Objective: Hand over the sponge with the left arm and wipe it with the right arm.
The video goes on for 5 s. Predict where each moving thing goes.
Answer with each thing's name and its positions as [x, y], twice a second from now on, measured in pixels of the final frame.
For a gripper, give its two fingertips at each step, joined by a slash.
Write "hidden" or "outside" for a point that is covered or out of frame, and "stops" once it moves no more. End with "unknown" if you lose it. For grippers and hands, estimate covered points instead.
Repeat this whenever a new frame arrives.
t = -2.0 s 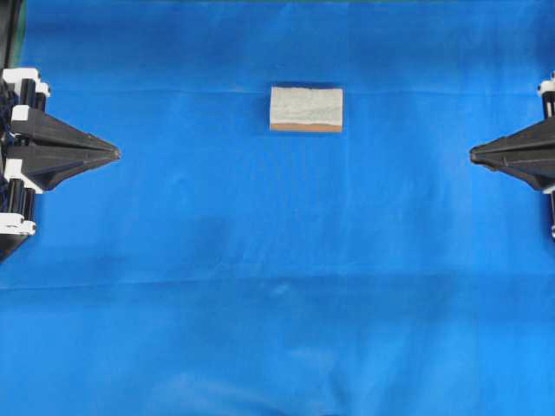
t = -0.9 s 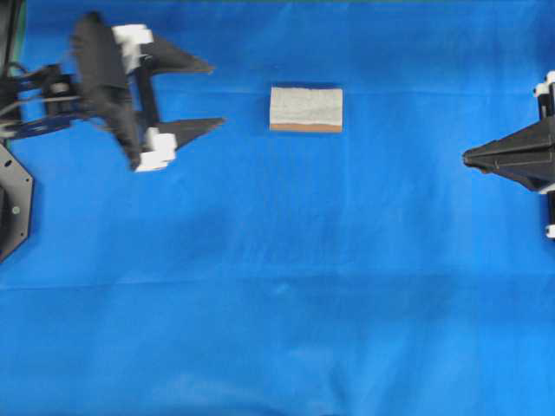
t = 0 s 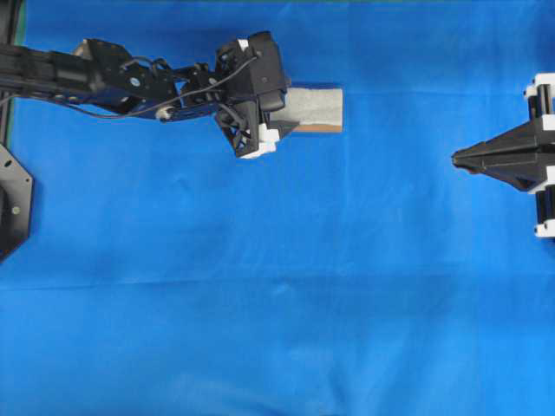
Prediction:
grey and orange sponge: [306, 109] [306, 109] [300, 104] [297, 144] [294, 184] [292, 200] [292, 200] [292, 197] stops
robot's left gripper: [289, 76]/[300, 129] [287, 78]/[297, 129] [285, 89]/[291, 117] [285, 104]/[288, 136] [280, 180]/[281, 214] [281, 181]/[282, 215] [281, 182]/[282, 215] [281, 181]/[282, 214] [280, 180]/[281, 213] [280, 183]/[281, 210] [260, 159]/[261, 222]
robot's right gripper: [461, 170]/[459, 149] [457, 166]/[456, 146] [453, 164]/[452, 144] [446, 157]/[446, 138] [437, 160]/[437, 141] [406, 172]/[405, 152] [331, 218]/[330, 152] [308, 225]/[309, 160] [299, 229]/[301, 169] [298, 212]/[299, 183] [305, 214]/[305, 185]

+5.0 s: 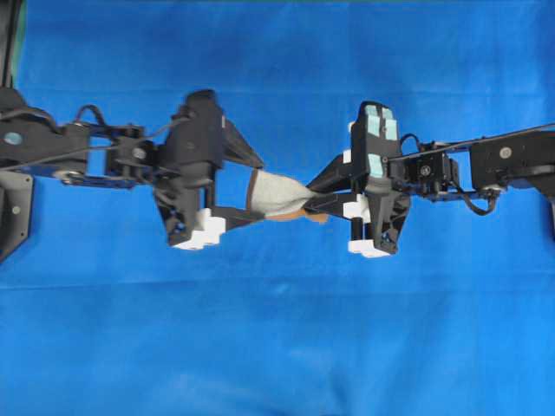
grey and orange sponge: [287, 197] [290, 204] [292, 212] [294, 201] [295, 178] [297, 158] [300, 152] [303, 146] [302, 165] [296, 229] [299, 215]
robot's left gripper: [265, 161]/[266, 223] [218, 148]/[218, 213] [218, 149]/[217, 215] [218, 150]/[217, 215] [218, 150]/[217, 215] stops
robot's right gripper: [304, 214]/[305, 185] [308, 220]/[308, 190] [310, 228]/[311, 203] [308, 212]/[310, 187] [317, 155]/[322, 130] [312, 216]/[315, 191] [314, 257]/[316, 231] [321, 171]/[325, 147] [319, 177]/[322, 153] [316, 268]/[316, 242] [316, 221]/[318, 196]

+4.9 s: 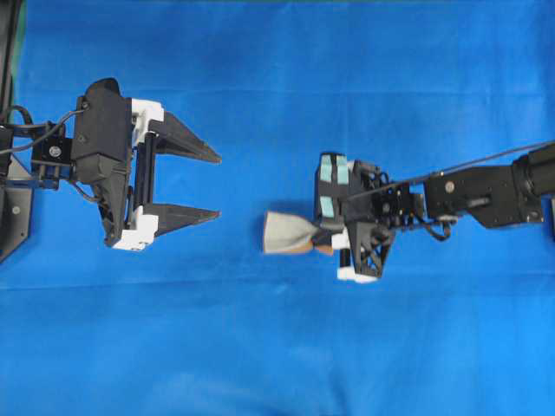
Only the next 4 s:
grey and orange sponge: [297, 234] [305, 160] [304, 166] [304, 172] [307, 172] stops
robot's left gripper: [218, 154]/[216, 220] [218, 154]/[216, 220] [219, 154]/[217, 220] [219, 154]/[216, 220] [219, 154]/[217, 220] [219, 154]/[217, 220] [220, 154]/[217, 220] [169, 141]/[164, 211] [87, 135]/[76, 207]
robot's right gripper: [314, 246]/[315, 220] [322, 179]/[326, 155] [321, 195]/[324, 171] [321, 196]/[324, 171] [319, 210]/[325, 158] [331, 192]/[338, 133] [340, 191]/[345, 129] [405, 179]/[410, 110] [498, 180]/[501, 110]

